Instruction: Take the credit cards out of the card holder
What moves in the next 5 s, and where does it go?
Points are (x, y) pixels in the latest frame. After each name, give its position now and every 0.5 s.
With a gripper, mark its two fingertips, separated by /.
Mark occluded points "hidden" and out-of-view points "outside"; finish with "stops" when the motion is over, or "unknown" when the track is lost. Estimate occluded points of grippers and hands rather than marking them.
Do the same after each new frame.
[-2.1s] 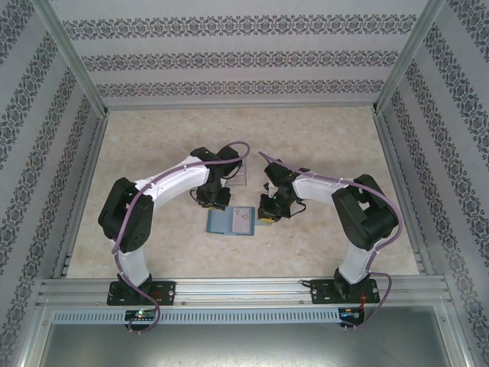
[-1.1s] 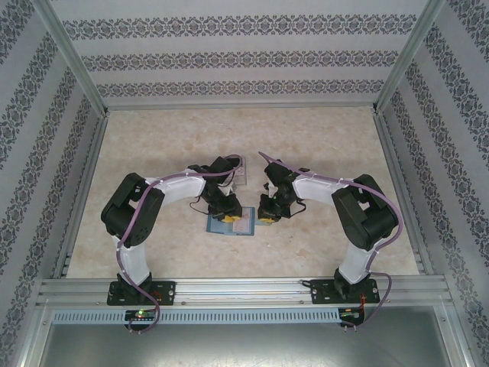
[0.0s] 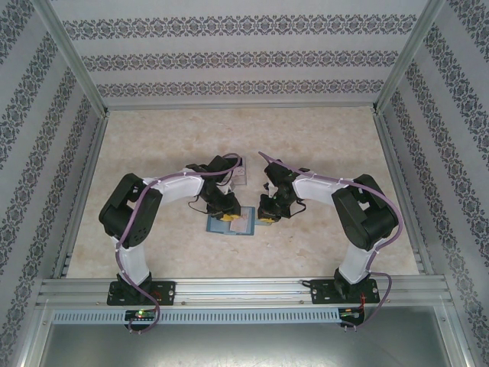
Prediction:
robot's left gripper: (233, 219)/(238, 217) (231, 216)/(236, 214) (230, 218)/(236, 217) (232, 219)/(236, 218) (233, 219)/(235, 219) (233, 219)/(235, 219) (233, 219)/(235, 219) (234, 219)/(237, 218) (234, 218)/(235, 217) (230, 217)/(231, 216) (226, 215)/(227, 215)
robot's right gripper: (261, 219)/(264, 220) (261, 219)/(264, 220) (261, 219)/(264, 220) (261, 220)/(263, 221) (261, 221)/(264, 221) (252, 220)/(256, 220) stops

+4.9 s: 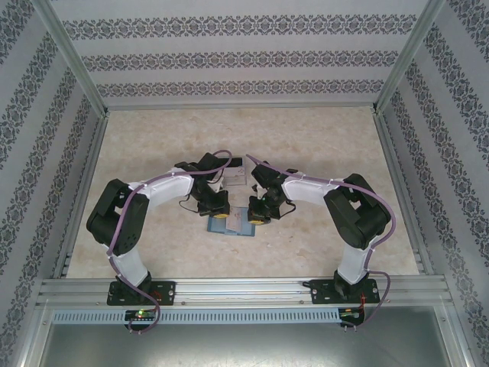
pink credit card: (234, 219) (233, 219) (231, 219) (230, 218) (229, 218) (229, 219) (229, 219) (229, 219) (228, 219) (227, 215) (224, 195)
robot's left gripper: (226, 216)/(227, 215) (225, 215)/(226, 215) (223, 216)/(225, 215) (223, 215)/(224, 215) (223, 213)/(225, 213) (224, 214)/(227, 213) (223, 215)/(227, 215) (219, 218)/(224, 217) (221, 219)/(226, 218) (225, 215)/(225, 215) (219, 202)/(219, 202)
robot's right gripper: (251, 222)/(252, 222) (251, 222)/(253, 222) (251, 222)/(253, 222) (251, 222)/(253, 222) (251, 222)/(253, 222) (251, 222)/(253, 222) (250, 222)/(252, 222) (239, 217)/(242, 218) (235, 221)/(237, 221) (234, 221)/(237, 221) (244, 207)/(246, 208)

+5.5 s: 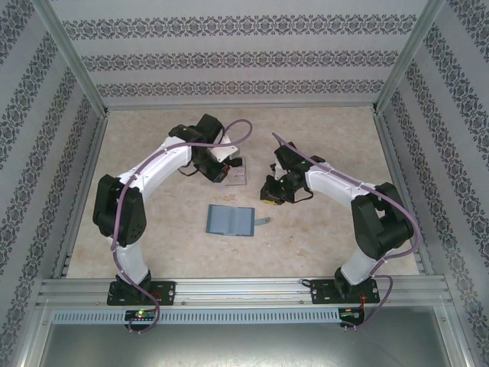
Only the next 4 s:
pink credit card: (222, 174) (225, 173) (228, 171) stops
robot's left gripper: (222, 178)/(222, 178) (226, 166)/(226, 166) (228, 168)/(228, 168) (228, 168)/(228, 171) (221, 156)/(223, 171) (185, 155)/(203, 174) (142, 177)/(168, 179) (147, 167)/(172, 168) (146, 172)/(172, 173)
robot's right gripper: (262, 200)/(265, 201) (266, 199)/(269, 200) (267, 200)/(270, 201) (268, 200)/(271, 201) (277, 197)/(286, 199) (302, 178)/(327, 182) (318, 172)/(343, 175) (319, 163)/(345, 165) (318, 165)/(344, 166)

